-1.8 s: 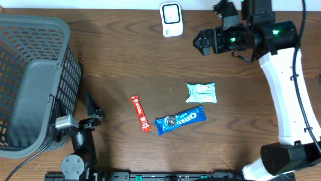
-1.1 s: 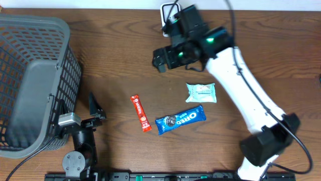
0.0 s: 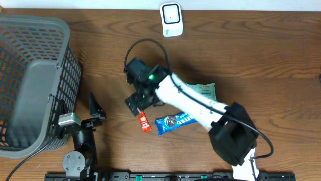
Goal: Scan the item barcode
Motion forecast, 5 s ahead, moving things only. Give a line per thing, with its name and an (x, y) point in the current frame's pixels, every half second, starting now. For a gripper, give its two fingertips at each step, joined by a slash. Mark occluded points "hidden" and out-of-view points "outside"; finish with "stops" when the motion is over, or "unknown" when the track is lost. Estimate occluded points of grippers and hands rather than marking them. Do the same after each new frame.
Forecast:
red Nescafe stick sachet: (141, 113) (141, 113) (141, 113) (143, 116) (145, 129) (136, 111) (134, 107) (137, 129) (137, 129) (137, 129) (137, 123)
robot's right gripper: (133, 109)/(153, 97) (131, 108)/(145, 99) (136, 114)/(150, 106) (144, 111)/(144, 111) (145, 131)/(145, 131) (138, 111)/(138, 111) (136, 108)/(136, 108) (137, 109)/(134, 104) (135, 123)/(140, 105) (138, 132)/(140, 117) (137, 124)/(137, 124)

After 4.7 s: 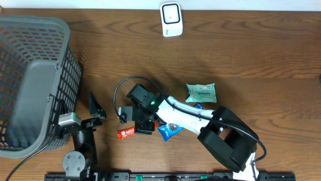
red Nescafe stick sachet: (137, 129) (137, 120) (146, 104) (148, 84) (149, 79) (161, 65) (183, 44) (182, 24) (180, 8) (183, 11) (185, 18)
robot's right gripper: (137, 133)/(138, 118) (138, 120)/(138, 120) (146, 106)/(146, 106) (147, 83)/(147, 83) (147, 82)/(147, 82) (163, 70)/(163, 70) (180, 37)/(180, 37) (182, 1)/(182, 1) (182, 3)/(182, 3) (186, 4)/(186, 4) (179, 8)/(179, 8)

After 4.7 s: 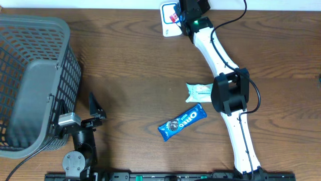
red Nescafe stick sachet: (185, 12) (186, 24) (254, 43) (294, 63) (303, 82) (308, 94) stops
mint green packet: (201, 93) (201, 93) (201, 93) (201, 93) (201, 93) (201, 93) (201, 93) (200, 94) (196, 96) (188, 98) (188, 91)
robot's right gripper: (183, 7)/(183, 7) (181, 18)/(181, 18) (256, 37)/(256, 37) (308, 72)/(308, 72) (304, 78)/outside (236, 60)/(260, 66) (199, 82)/(209, 70) (199, 97)/(204, 85) (195, 92)/(195, 92) (187, 97)/(187, 97) (177, 83)/(177, 83)

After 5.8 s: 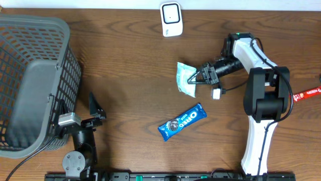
mint green packet: (187, 79) (182, 72) (178, 64) (180, 32) (173, 15) (179, 31) (186, 48) (202, 66) (208, 69) stops
robot's right gripper: (188, 82)/(188, 82) (187, 77)/(187, 77) (180, 63)/(180, 63) (183, 32)/(183, 32) (177, 16)/(177, 16) (173, 22)/(173, 22) (179, 38)/(179, 38) (267, 62)/(267, 62) (223, 61)/(242, 77) (204, 67)/(213, 83) (206, 74)/(206, 74)

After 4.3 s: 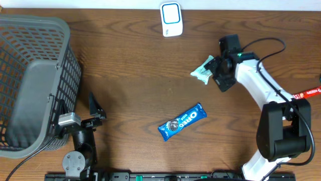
mint green packet: (208, 69) (208, 70) (255, 78) (290, 86) (292, 87) stops
blue Oreo pack: (182, 122) (182, 122) (182, 122) (182, 122) (182, 122) (182, 122) (182, 122) (182, 122) (178, 119) (162, 109) (144, 101)
robot's right gripper: (208, 70)/(219, 85) (202, 68)/(206, 76) (248, 81)/(248, 81) (293, 88)/(294, 90) (299, 73)/(303, 86) (237, 84)/(251, 108) (185, 101)/(199, 120) (175, 112)/(183, 126) (183, 117)/(188, 125) (159, 102)/(160, 102) (137, 97)/(137, 97)

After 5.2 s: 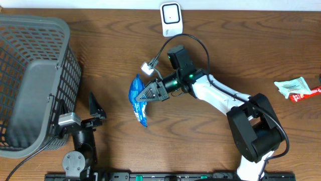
blue Oreo pack: (138, 100) (144, 94) (150, 87) (160, 82) (170, 64) (173, 39) (174, 15) (177, 11) (179, 13) (219, 38) (260, 61)
robot's right gripper: (136, 99)/(136, 99) (135, 97)/(135, 96) (143, 87)/(143, 87) (160, 81)/(160, 81) (171, 55)/(171, 55) (186, 29)/(186, 30) (179, 1)/(179, 1) (184, 1)/(184, 2) (185, 6)/(185, 6) (202, 40)/(202, 40) (294, 63)/(294, 64)

